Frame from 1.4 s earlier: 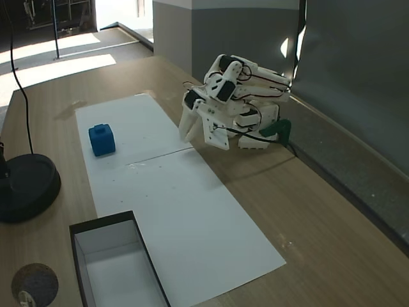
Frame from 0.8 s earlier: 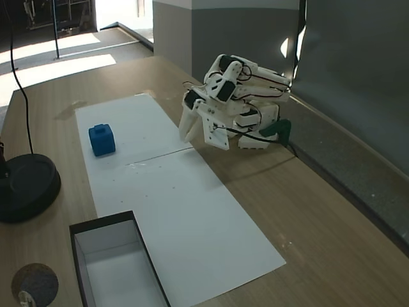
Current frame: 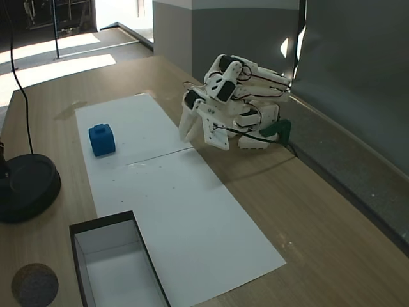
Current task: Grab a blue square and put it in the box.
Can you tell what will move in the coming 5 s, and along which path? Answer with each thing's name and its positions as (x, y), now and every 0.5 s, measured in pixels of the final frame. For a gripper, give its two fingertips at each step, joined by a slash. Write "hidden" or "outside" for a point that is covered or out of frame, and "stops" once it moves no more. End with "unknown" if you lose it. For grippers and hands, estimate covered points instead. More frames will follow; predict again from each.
blue block: (102, 140) (102, 140) (102, 140) (102, 140) (102, 140) (101, 136) (99, 128) (97, 121) (127, 155) (113, 188) (104, 215)
gripper: (184, 142)/(184, 142) (176, 138)/(176, 138) (157, 105)/(139, 82) (141, 103)/(114, 90) (115, 121)/(85, 117) (113, 130)/(85, 129) (114, 141)/(89, 141) (107, 137)/(93, 137) (177, 134)/(170, 130) (118, 185)/(102, 182) (122, 221)/(105, 220)

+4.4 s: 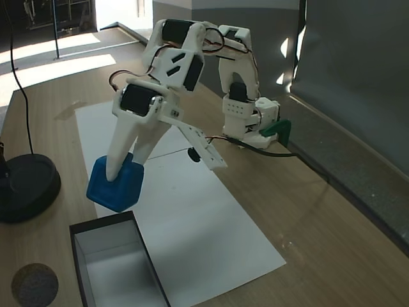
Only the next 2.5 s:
blue block: (116, 182) (101, 212) (117, 228) (119, 243) (120, 259) (122, 274)
gripper: (127, 183)/(113, 182) (113, 213)/(95, 211) (133, 226)/(105, 228) (123, 131)/(121, 130) (177, 2)/(177, 2) (185, 53)/(185, 53)

